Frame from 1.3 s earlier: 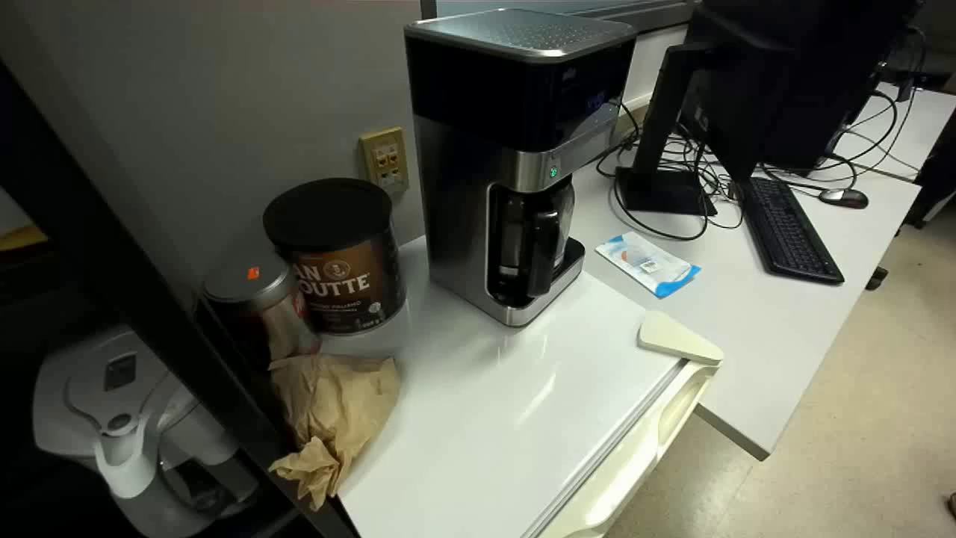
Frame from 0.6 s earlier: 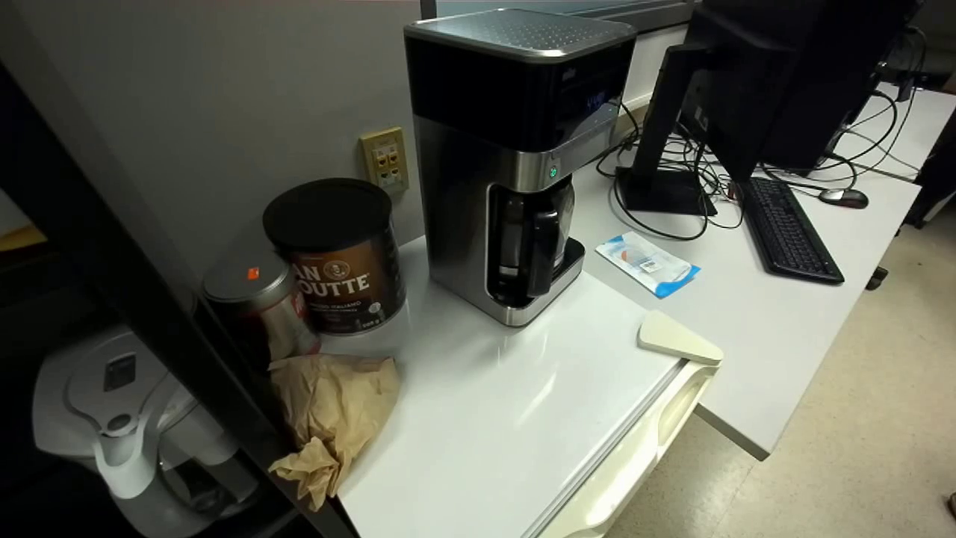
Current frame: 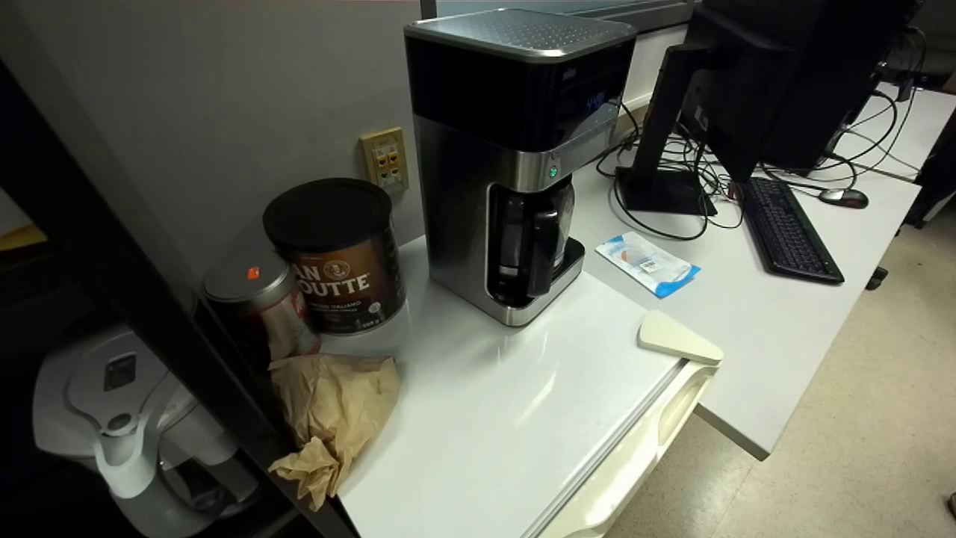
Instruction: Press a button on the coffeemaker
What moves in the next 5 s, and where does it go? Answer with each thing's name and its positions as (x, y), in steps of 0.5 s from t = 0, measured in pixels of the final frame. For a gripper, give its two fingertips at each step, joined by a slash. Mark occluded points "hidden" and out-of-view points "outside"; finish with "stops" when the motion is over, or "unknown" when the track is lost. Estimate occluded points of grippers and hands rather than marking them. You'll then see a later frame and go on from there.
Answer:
gripper: outside outside (866, 140)/(866, 161) (756, 144)/(756, 144) (699, 135)/(699, 135) (666, 128)/(665, 128) (637, 127)/(637, 127) (618, 127)/(618, 128) (616, 133)/(616, 134) (641, 166)/(641, 167) (703, 207)/(703, 207)

